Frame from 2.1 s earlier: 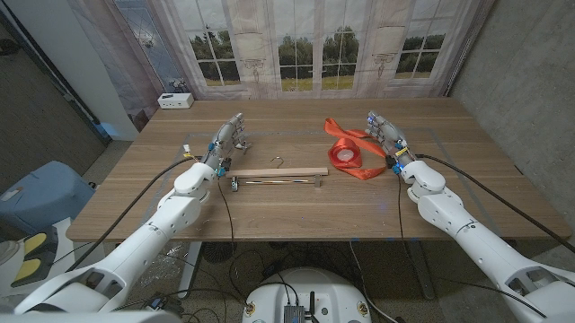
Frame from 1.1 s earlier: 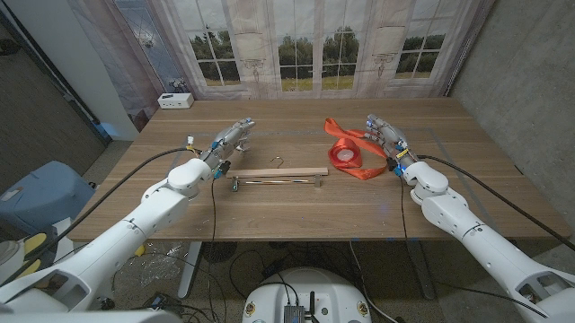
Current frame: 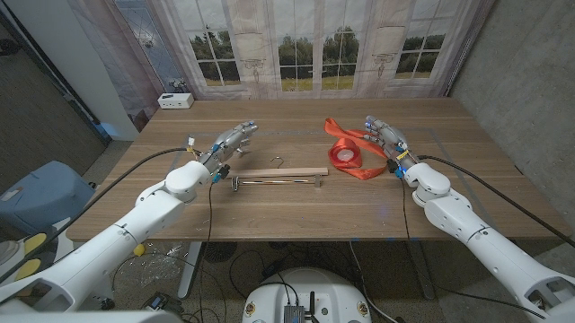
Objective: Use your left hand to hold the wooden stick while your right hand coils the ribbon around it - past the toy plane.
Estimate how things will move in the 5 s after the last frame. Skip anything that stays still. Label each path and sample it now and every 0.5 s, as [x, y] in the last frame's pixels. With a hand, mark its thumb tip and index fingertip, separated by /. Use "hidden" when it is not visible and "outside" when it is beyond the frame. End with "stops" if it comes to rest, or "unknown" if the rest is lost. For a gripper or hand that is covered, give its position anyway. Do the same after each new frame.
left hand: [251, 140]/[257, 127] [252, 141]/[259, 126] [253, 145]/[263, 134] [256, 150]/[267, 145] [259, 153]/[270, 154] [260, 157]/[268, 161] [256, 162]/[260, 165] [248, 165]/[255, 169] [244, 167]/[254, 171] [243, 170]/[254, 172] [246, 173]/[259, 173]
right hand: [363, 136]/[367, 122] [364, 136]/[367, 122] [364, 137]/[367, 123] [364, 139]/[367, 125] [364, 141]/[368, 128] [365, 143]/[369, 130] [366, 146]/[369, 133] [367, 147]/[369, 135] stops

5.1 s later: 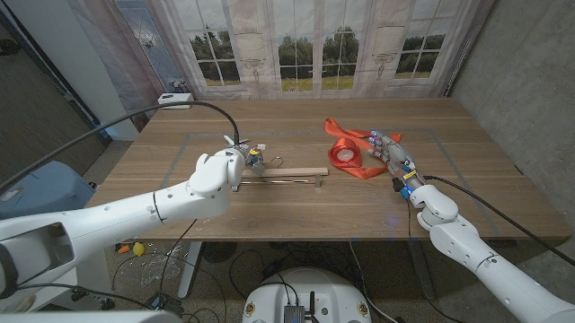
wooden clip hanger: [276, 174] [276, 174] [275, 173] [274, 172] [273, 169] [271, 163] [269, 157] [266, 151] [257, 146] [249, 143] [246, 141]
left hand: [246, 174]/[261, 173] [248, 176]/[263, 169] [249, 176]/[263, 168] [249, 176]/[263, 167] [250, 175]/[262, 166] [249, 169]/[260, 160] [248, 163]/[258, 154] [245, 158]/[255, 148] [237, 153]/[247, 142] [230, 149]/[239, 138] [227, 147]/[236, 136]
right hand: [367, 151]/[370, 139] [367, 151]/[369, 140] [367, 152]/[370, 141] [367, 152]/[370, 141] [368, 152]/[370, 141] [368, 151]/[370, 140] [368, 149]/[370, 138] [367, 146]/[368, 136] [358, 136]/[362, 131] [349, 139]/[355, 130] [346, 142]/[352, 133]

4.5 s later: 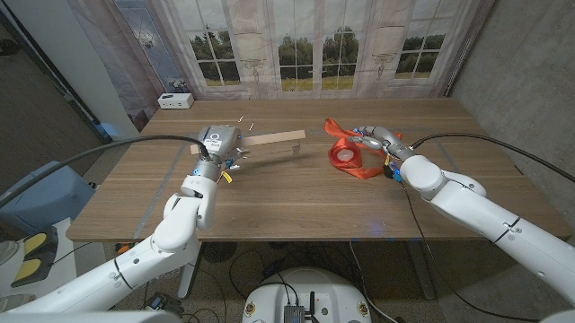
red ribbon roll: [354, 151] [354, 151] [354, 151] [354, 151] [354, 151] [354, 151] [354, 152] [354, 153] [351, 149] [352, 139] [354, 129]
right hand: [349, 139]/[355, 130] [346, 142]/[352, 133] [344, 146]/[350, 135] [343, 154]/[348, 137] [342, 155]/[347, 136] [343, 157]/[347, 138] [343, 159]/[347, 141] [343, 161]/[348, 143] [340, 151]/[348, 134] [346, 127]/[358, 111] [351, 106]/[364, 90]

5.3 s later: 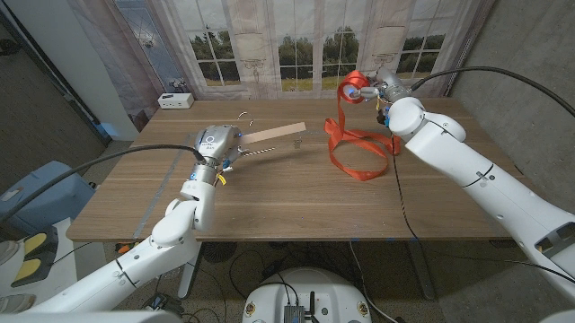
wooden clip hanger: [250, 140] [260, 135] [266, 133] [271, 129] [275, 125] [279, 120] [281, 114] [285, 105] [290, 94] [295, 85] [297, 81]
red ribbon roll: [355, 124] [350, 116] [346, 110] [344, 106] [343, 104] [342, 103] [341, 102] [343, 104] [345, 111] [348, 118] [348, 120]
left hand: [231, 146]/[239, 135] [241, 142]/[249, 131] [246, 139]/[254, 128] [252, 135]/[260, 124] [256, 130]/[266, 119] [260, 125]/[271, 114] [264, 119]/[274, 107] [268, 110]/[277, 98] [273, 99]/[282, 87] [277, 91]/[286, 78] [278, 88]/[286, 74]
right hand: [352, 94]/[365, 78] [344, 79]/[357, 62] [333, 68]/[345, 47] [326, 62]/[339, 38] [325, 63]/[339, 37] [326, 64]/[339, 38] [325, 72]/[337, 44] [331, 86]/[344, 59] [337, 103]/[353, 79] [344, 120]/[361, 99] [350, 132]/[367, 115]

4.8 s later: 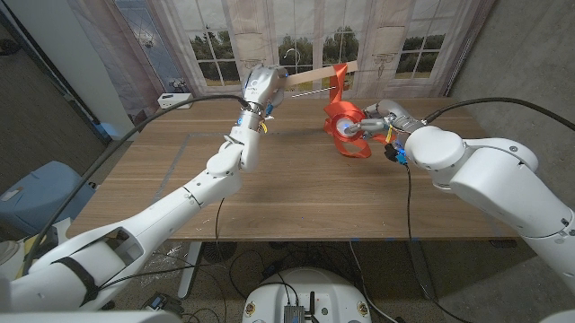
wooden clip hanger: [296, 82] [297, 79] [298, 83] [299, 88] [301, 92] [304, 102] [303, 112] [301, 120] [300, 126] stops
red ribbon roll: [348, 119] [349, 121] [351, 120] [354, 120] [357, 119] [357, 119] [358, 118] [355, 114] [352, 109] [349, 105] [347, 98]
left hand: [278, 89]/[287, 75] [278, 86]/[286, 73] [278, 92]/[284, 78] [279, 98]/[283, 84] [280, 104]/[283, 90] [279, 114]/[284, 99] [279, 124]/[284, 109] [279, 130]/[285, 115] [280, 132]/[286, 120] stops
right hand: [347, 129]/[364, 111] [355, 136]/[373, 121] [359, 132]/[377, 118] [364, 127]/[382, 115] [367, 120]/[385, 110] [367, 108]/[385, 96] [369, 94]/[385, 83] [365, 81]/[379, 67] [360, 71]/[374, 56] [353, 62]/[367, 47] [348, 55]/[362, 38]

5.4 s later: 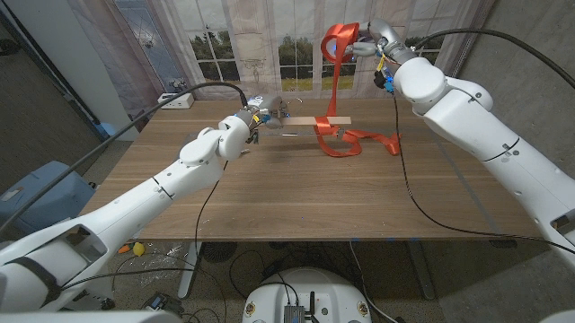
wooden clip hanger: [293, 124] [293, 105] [295, 90] [299, 78] [304, 68] [308, 65] [312, 66] [315, 68] [314, 81] [314, 94] [313, 108]
red ribbon roll: [345, 92] [347, 88] [348, 90] [349, 97] [349, 101] [352, 102] [356, 101] [358, 99] [357, 103] [357, 108] [357, 112]
left hand: [281, 125]/[287, 116] [280, 109]/[287, 97] [282, 96]/[289, 83] [285, 85]/[292, 71] [288, 78]/[295, 62] [290, 76]/[296, 59] [290, 78]/[296, 59] [290, 82]/[297, 65] [289, 91]/[297, 77] [287, 101]/[296, 89] [286, 111]/[296, 102]
right hand: [346, 48]/[358, 30] [352, 58]/[369, 38] [358, 72]/[376, 50] [358, 89]/[378, 70] [359, 107]/[379, 91] [363, 117]/[382, 103] [369, 121]/[389, 110] [377, 118]/[396, 109] [378, 107]/[397, 97] [379, 97]/[397, 85] [380, 86]/[397, 73]

